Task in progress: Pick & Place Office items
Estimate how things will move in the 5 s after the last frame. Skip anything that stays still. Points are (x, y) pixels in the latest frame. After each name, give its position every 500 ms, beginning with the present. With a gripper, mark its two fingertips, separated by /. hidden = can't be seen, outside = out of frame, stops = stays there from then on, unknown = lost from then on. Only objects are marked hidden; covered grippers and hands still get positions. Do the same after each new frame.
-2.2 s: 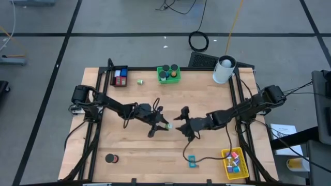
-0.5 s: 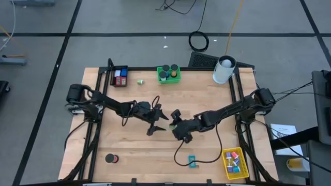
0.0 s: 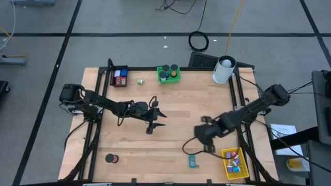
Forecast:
robot's left gripper: (167, 117)/(166, 125) (166, 120)/(165, 124) (165, 121)/(165, 125) (165, 124)/(164, 128) (166, 123)/(165, 126) (168, 122)/(168, 123) (165, 122)/(165, 122) (141, 132)/(141, 132) (126, 143)/(126, 143) (118, 156)/(119, 164) (108, 156)/(115, 168)
robot's right gripper: (199, 141)/(199, 136) (236, 160)/(239, 156) (237, 171)/(240, 168) (236, 170)/(240, 164) (221, 145)/(221, 144) (193, 129)/(193, 129) (194, 110)/(194, 110) (185, 115)/(185, 115) (181, 118)/(181, 118) stops

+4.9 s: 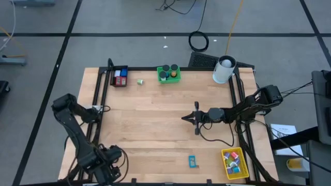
red jar with black cap: (112, 159) (112, 159) (113, 158) (114, 158) (119, 155) (124, 152) (125, 151) (130, 142) (135, 133) (154, 110) (168, 96)
robot's left gripper: (109, 158)/(115, 169) (106, 153)/(114, 163) (106, 153)/(113, 163) (107, 155)/(112, 161) (113, 152)/(119, 157) (119, 148)/(126, 155) (120, 148)/(126, 155) (121, 150)/(127, 157) (123, 141)/(127, 147) (157, 105)/(159, 112) (165, 93)/(166, 98)

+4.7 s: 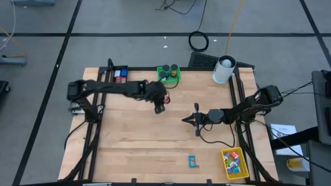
robot's left gripper: (162, 97)/(164, 103) (168, 92)/(170, 97) (169, 90)/(171, 98) (168, 86)/(170, 94) (165, 89)/(166, 95) (159, 89)/(159, 89) (148, 97)/(148, 97) (145, 97)/(145, 98) stops
robot's right gripper: (182, 120)/(182, 120) (182, 121)/(182, 121) (182, 121)/(182, 121) (182, 121)/(182, 121) (182, 121)/(182, 121) (182, 119)/(182, 119) (180, 109)/(180, 109) (175, 98)/(177, 94) (170, 96)/(176, 88) (166, 95)/(172, 87) (165, 96)/(170, 90)

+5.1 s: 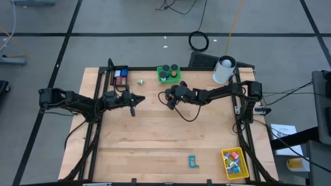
red jar with black cap: (169, 95) (171, 84) (172, 76) stops
robot's right gripper: (165, 95)/(169, 90) (166, 87)/(169, 83) (171, 72)/(174, 69) (171, 71)/(175, 68) (171, 73)/(175, 70) (171, 71)/(177, 67) (177, 72)/(179, 71) (175, 71)/(175, 71) (172, 72)/(172, 72) (172, 70)/(173, 70) (175, 82)/(175, 81)

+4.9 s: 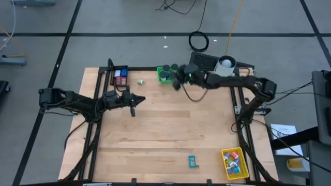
small teal box: (192, 161) (192, 161) (192, 161) (192, 161) (197, 158) hidden hidden hidden (178, 119) (168, 124) (166, 126)
robot's left gripper: (145, 98)/(146, 98) (147, 109)/(147, 110) (147, 108)/(147, 109) (147, 108)/(147, 109) (147, 108)/(147, 109) (147, 108)/(147, 109) (147, 108)/(147, 109) (147, 108)/(147, 109) (158, 115)/(158, 117) (161, 117)/(161, 125) (166, 123)/(165, 132)
robot's right gripper: (173, 73)/(174, 73) (190, 124)/(190, 124) (195, 155)/(197, 151) (191, 165)/(196, 156) (199, 157)/(205, 149) (200, 152)/(207, 145) (202, 148)/(209, 143) (204, 146)/(208, 143) (181, 123)/(184, 119) (167, 127)/(168, 121) (165, 130)/(166, 124)

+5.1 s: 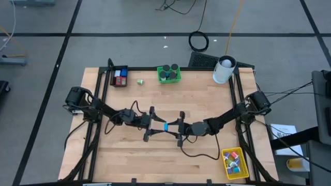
small teal box: (166, 127) (165, 127) (165, 128) (164, 125) hidden hidden hidden (119, 82) (119, 82) hidden hidden
robot's left gripper: (166, 123)/(165, 132) (170, 123)/(169, 132) (171, 126)/(170, 133) (170, 124)/(169, 130) (153, 101)/(155, 107) (125, 77)/(129, 79) (119, 74)/(124, 75) (118, 75)/(123, 77) (120, 73)/(125, 75) (135, 84)/(135, 84) (137, 82)/(139, 84)

